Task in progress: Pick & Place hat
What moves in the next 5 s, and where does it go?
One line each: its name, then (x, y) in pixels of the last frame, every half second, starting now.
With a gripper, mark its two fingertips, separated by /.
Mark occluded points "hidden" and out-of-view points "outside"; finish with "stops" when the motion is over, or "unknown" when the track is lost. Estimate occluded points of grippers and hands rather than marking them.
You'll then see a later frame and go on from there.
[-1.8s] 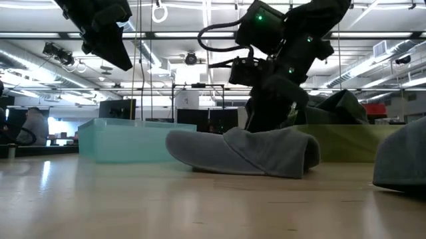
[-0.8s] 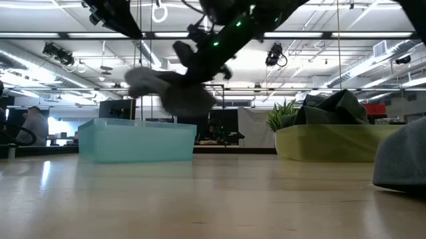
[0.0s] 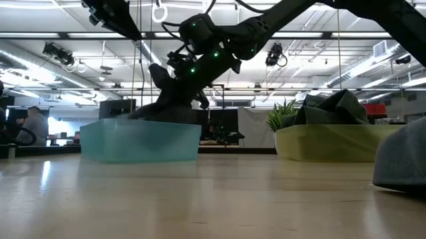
gray baseball cap: (161, 121) (162, 121) (159, 125) (154, 131) (153, 134) (148, 141) stops
robot's right gripper: (154, 108)/(159, 110) (176, 96)/(182, 97) (180, 110)/(180, 110) (165, 111)/(165, 111) (190, 114)/(190, 114) (175, 118)/(175, 118) (238, 21)/(238, 21) outside outside/(349, 12) outside/(406, 88) outside/(425, 143)

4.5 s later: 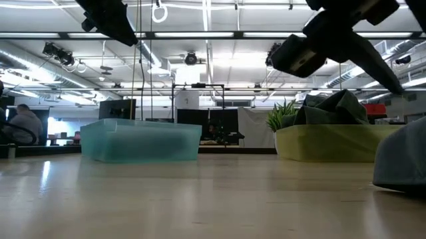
gray baseball cap: (147, 141) (147, 141) (147, 141) (147, 141) (147, 142) (147, 142) (147, 142) (147, 142) (149, 142) (157, 143) (160, 143)
gray baseball cap: (414, 158) (414, 164) (402, 168) (334, 129) (225, 107) (156, 87) (148, 76) (151, 93) (146, 93) (158, 61) (166, 78)
translucent teal plastic bin: (140, 141) (140, 141) (140, 141) (140, 141) (140, 141) (140, 141) (140, 141) (140, 141) (143, 141) (153, 141) (158, 141)
robot's left gripper: (133, 45)/(137, 43) (133, 45)/(137, 43) (133, 45)/(137, 43) (134, 44)/(138, 42) (138, 40)/(142, 38) (143, 32)/(147, 31) (148, 27)/(148, 23) (151, 17)/(146, 9) (139, 84)/(139, 82) (144, 74)/(147, 73) (145, 72)/(147, 71)
robot's right gripper: outside/(406, 88) outside/(425, 143) (418, 178)/(415, 178) (285, 93)/(285, 93) (189, 33)/(189, 33) (159, 55)/(159, 56) (159, 44)/(159, 45) (160, 59)/(160, 60) (170, 75)/(170, 76) (156, 42)/(156, 42) (160, 39)/(160, 39)

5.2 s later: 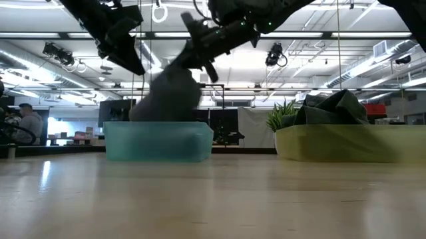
gray baseball cap: (168, 98) (160, 90) (163, 93) (166, 95) (169, 98) (173, 96) (175, 90) (171, 82) (171, 110) (165, 118) (162, 117)
robot's left gripper: (142, 74)/(144, 73) (135, 77)/(137, 76) (166, 50)/(168, 47) (162, 72)/(166, 70) (151, 92)/(162, 88) (151, 101)/(162, 99) (160, 91)/(161, 91) (155, 68)/(155, 68) (162, 94)/(162, 94) (160, 100)/(160, 101) (157, 93)/(154, 95)
robot's right gripper: (170, 65)/(170, 66) (170, 61)/(170, 62) (173, 63)/(173, 64) (172, 62)/(173, 62) (174, 64)/(174, 64) (174, 66)/(174, 67) (176, 53)/(177, 54) (188, 67)/(188, 67) (187, 103)/(188, 103) (187, 112)/(188, 112) (191, 91)/(193, 94)

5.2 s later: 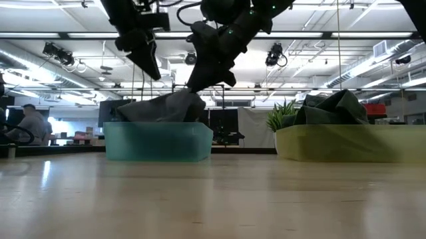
gray baseball cap: (160, 143) (160, 143) (161, 144) (162, 144) (165, 144) (154, 144) (150, 144) (144, 144) (136, 144) stops
gray baseball cap: (162, 114) (163, 121) (163, 129) (163, 136) (184, 104) (167, 117) (161, 118) (153, 120) (144, 124) (140, 120) (141, 122)
translucent teal plastic bin: (158, 141) (158, 141) (159, 141) (161, 141) (164, 141) (154, 141) (150, 141) (144, 141) (134, 141) stops
robot's left gripper: (160, 78)/(158, 80) (162, 80)/(162, 81) (147, 123)/(146, 126) (151, 131)/(151, 134) (150, 93)/(149, 93) (152, 76)/(152, 74) (167, 98)/(168, 99) (142, 82)/(144, 85) (149, 95)/(150, 97) (150, 104)/(152, 106) (132, 112)/(136, 114)
robot's right gripper: (189, 86)/(193, 90) (181, 74)/(186, 81) (203, 127)/(204, 128) (182, 146)/(182, 146) (208, 78)/(208, 78) (180, 108)/(180, 108) (177, 97)/(177, 97) (160, 99)/(161, 99) (160, 117)/(160, 117) (153, 100)/(154, 101) (153, 94)/(159, 99)

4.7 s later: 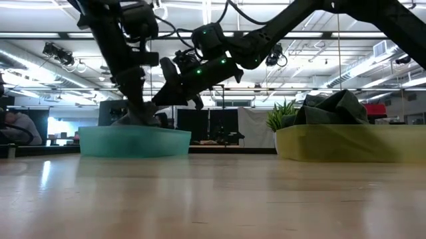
gray baseball cap: (136, 144) (136, 144) (136, 144) (136, 144) (129, 144) (125, 144) stops
gray baseball cap: (140, 121) (142, 123) (142, 123) (142, 123) (131, 129) (122, 130) stops
translucent teal plastic bin: (134, 141) (134, 141) (134, 141) (134, 141) (128, 141) (124, 141) stops
robot's left gripper: (142, 109)/(144, 111) (133, 123)/(136, 124) (130, 129)/(130, 130) (148, 88)/(151, 89) (145, 134)/(149, 137) (137, 73)/(142, 73) (103, 21)/(103, 13) (117, 55)/(118, 47) (119, 74)/(119, 68) stops
robot's right gripper: (153, 100)/(156, 103) (159, 77)/(166, 83) (200, 29)/(203, 34) (216, 30)/(218, 33) (236, 30)/(236, 30) (257, 14)/(257, 14) (292, 10)/(292, 10) (312, 52)/(312, 53) (317, 71)/(317, 72) (320, 90)/(320, 90) (320, 90)/(320, 90)

